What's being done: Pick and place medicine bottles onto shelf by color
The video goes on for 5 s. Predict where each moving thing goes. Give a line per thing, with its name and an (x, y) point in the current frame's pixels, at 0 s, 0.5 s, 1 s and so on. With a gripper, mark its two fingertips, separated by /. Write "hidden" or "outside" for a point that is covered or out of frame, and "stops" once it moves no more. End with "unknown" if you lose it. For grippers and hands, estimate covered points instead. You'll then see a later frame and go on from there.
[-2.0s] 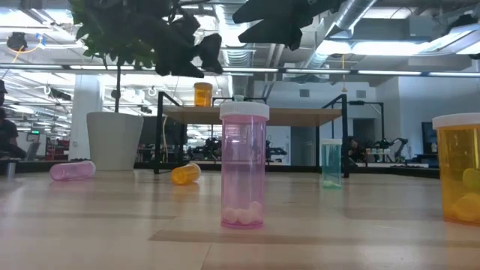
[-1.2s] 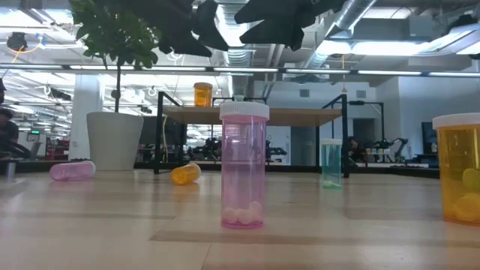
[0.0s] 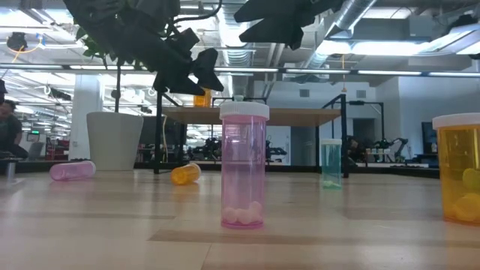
robot's left gripper: (205, 95)/(222, 91) (205, 94)/(222, 90) (215, 83)/(231, 78) (202, 29)/(215, 17) (164, 70)/(173, 62) (148, 99)/(161, 100) (142, 99)/(158, 101) (139, 100)/(157, 102) (138, 101)/(156, 103) (140, 103)/(157, 105) (149, 76)/(159, 63)
robot's right gripper: (236, 20)/(242, 41) (236, 20)/(242, 41) (236, 20)/(242, 41) (239, 23)/(244, 44) (237, 19)/(242, 40) (237, 20)/(242, 41) (237, 20)/(242, 41) (237, 20)/(242, 41) (237, 20)/(242, 41) (237, 20)/(242, 42) (264, 18)/(266, 42)

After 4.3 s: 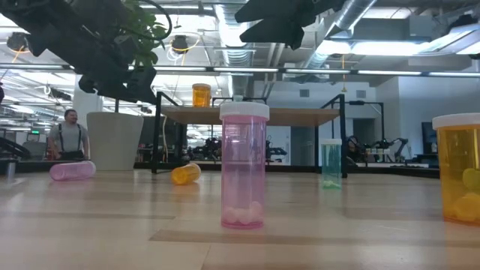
teal pill bottle: (331, 164) (331, 164) (331, 164) (331, 164) (331, 164) (331, 164) (331, 164) (331, 164) (323, 141) (286, 97) (243, 49)
robot's left gripper: (139, 102)/(156, 103) (138, 98)/(153, 97) (158, 13)/outside (172, 9)/outside (172, 12)/outside (164, 12)/outside (157, 21)/outside (157, 22)/outside (157, 23)/outside (156, 25)/(157, 3) (156, 26)/(158, 4)
robot's right gripper: (237, 20)/(242, 41) (241, 29)/(246, 49) (315, 6)/(314, 35) (347, 91)/(346, 101) (342, 120)/(343, 125) (343, 122)/(342, 131) (328, 145)/(330, 149) (326, 146)/(327, 149) (320, 127)/(320, 131) (269, 40)/(272, 49) (246, 31)/(252, 38)

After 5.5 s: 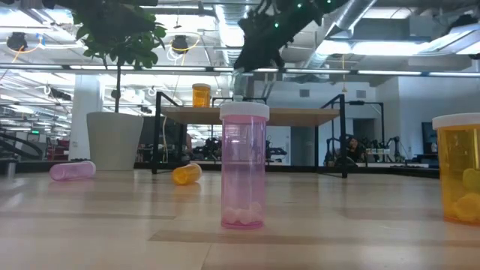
teal pill bottle: (239, 83) (237, 100) stops
robot's right gripper: (234, 68)/(240, 72) (233, 92)/(239, 94) (234, 92)/(240, 94) (233, 90)/(240, 93) (233, 90)/(239, 93) (232, 90)/(240, 93) (228, 98)/(235, 101) (231, 102)/(237, 104) (231, 102)/(238, 105) (230, 100)/(242, 104) (253, 83)/(263, 89)

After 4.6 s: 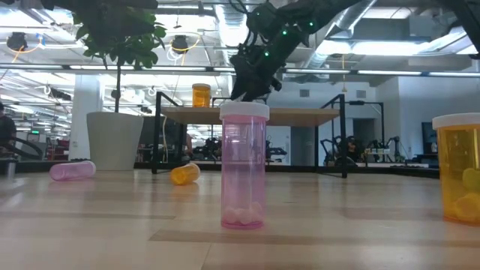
teal pill bottle: (474, 179) (474, 179) (474, 179) (474, 179) (474, 179) (474, 179) (471, 178) (439, 135) (320, 36) (272, 29) (255, 43)
robot's left gripper: (155, 29)/(157, 7) (155, 29)/(157, 8) (155, 32)/(156, 9) (155, 30)/(157, 7) (155, 31)/(157, 8) (155, 31)/(157, 8) (155, 31)/(157, 8) (155, 31)/(157, 8) (156, 28)/(157, 4) (156, 28)/(157, 4) (180, 37)/(186, 14)
robot's right gripper: (231, 99)/(243, 103) (263, 77)/(272, 84) (340, 58)/(343, 70) (446, 114)/(460, 120) outside outside outside (428, 139)/(435, 147) (316, 29)/(318, 39) (265, 33)/(268, 41) (248, 45)/(252, 52)

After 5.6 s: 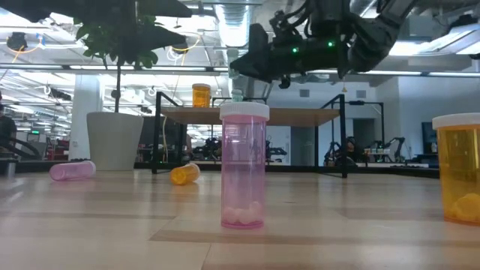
teal pill bottle: (233, 63) (233, 62) (221, 49) (219, 43) (216, 38) (216, 37) (216, 37) (217, 37) (217, 40) (216, 42) (212, 38)
robot's left gripper: (186, 39)/(192, 16) (194, 53)/(204, 32) (202, 52)/(211, 30) (207, 44)/(212, 22) (208, 36)/(210, 15) (211, 27)/(211, 5) (217, 35)/(217, 12) (226, 35)/(229, 16) (227, 33)/(229, 21) (227, 32)/(228, 25) (223, 29)/(225, 21)
robot's right gripper: (230, 66)/(235, 71) (230, 65)/(235, 69) (220, 55)/(225, 60) (217, 48)/(221, 53) (217, 44)/(220, 50) (217, 44)/(220, 49) (217, 44)/(220, 50) (217, 45)/(220, 51) (217, 46)/(220, 51) (217, 53)/(221, 59) (225, 74)/(231, 81)

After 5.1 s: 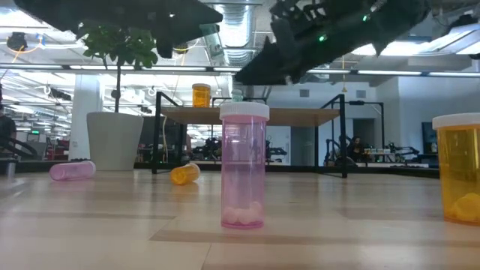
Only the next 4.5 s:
teal pill bottle: (211, 38) (230, 49) (239, 89) (236, 98) stops
orange pill bottle: (201, 97) (201, 97) (201, 97) (203, 98) (213, 98) stops
robot's left gripper: (220, 28)/(222, 20) (237, 41)/(243, 38) (242, 82)/(248, 80) (237, 89)/(243, 88) (239, 89)/(245, 87) (238, 90)/(247, 88) (237, 84)/(247, 82) (224, 58)/(233, 55) (199, 78)/(218, 76) (201, 82)/(219, 77)
robot's right gripper: (235, 79)/(242, 84) (278, 60)/(284, 65) (292, 59)/(299, 62) (292, 58)/(299, 61) (291, 57)/(298, 60) (291, 56)/(298, 60) stops

